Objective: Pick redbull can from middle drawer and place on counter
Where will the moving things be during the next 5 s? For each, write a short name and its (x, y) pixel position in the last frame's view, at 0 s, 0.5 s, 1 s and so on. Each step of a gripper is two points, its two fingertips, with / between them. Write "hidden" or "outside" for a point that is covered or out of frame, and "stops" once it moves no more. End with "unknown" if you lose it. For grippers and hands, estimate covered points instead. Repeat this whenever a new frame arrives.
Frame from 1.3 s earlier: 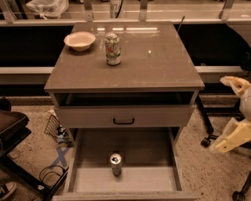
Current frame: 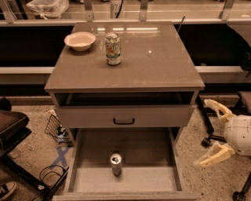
robot gripper: (204, 101)/(195, 164) (192, 106)/(185, 165) (179, 115)/(173, 171) (165, 126)/(160, 178) (153, 133)/(149, 182) (142, 137)/(138, 184) (131, 140)/(129, 183) (123, 142)/(121, 183) (117, 146)/(115, 177) (111, 151)/(110, 168) (111, 151)/(110, 163)

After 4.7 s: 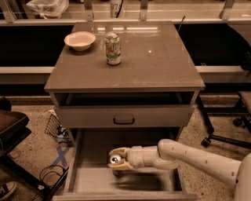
redbull can: (116, 165) (119, 163) (128, 156) (144, 139) (164, 105) (168, 97) (169, 82) (168, 61) (164, 47) (161, 50) (159, 52)
robot gripper: (109, 153)/(108, 165) (112, 150)/(111, 161) (121, 143)/(120, 154) (136, 124)/(136, 134) (156, 85)/(154, 95) (160, 76)/(157, 85) (162, 60)/(159, 68) (161, 38)/(159, 46) (158, 26)/(156, 32) (157, 29)/(154, 36) (155, 32)/(151, 39)

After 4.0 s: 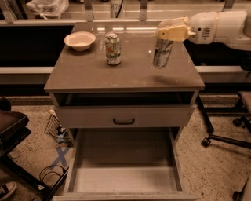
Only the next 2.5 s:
redbull can: (164, 47) (161, 50) (159, 52) (157, 54) stops
robot gripper: (158, 26)/(156, 32) (157, 29)/(154, 36) (155, 32)/(151, 39) (153, 34)/(149, 41) (151, 35)/(147, 41) (150, 37)/(146, 44)

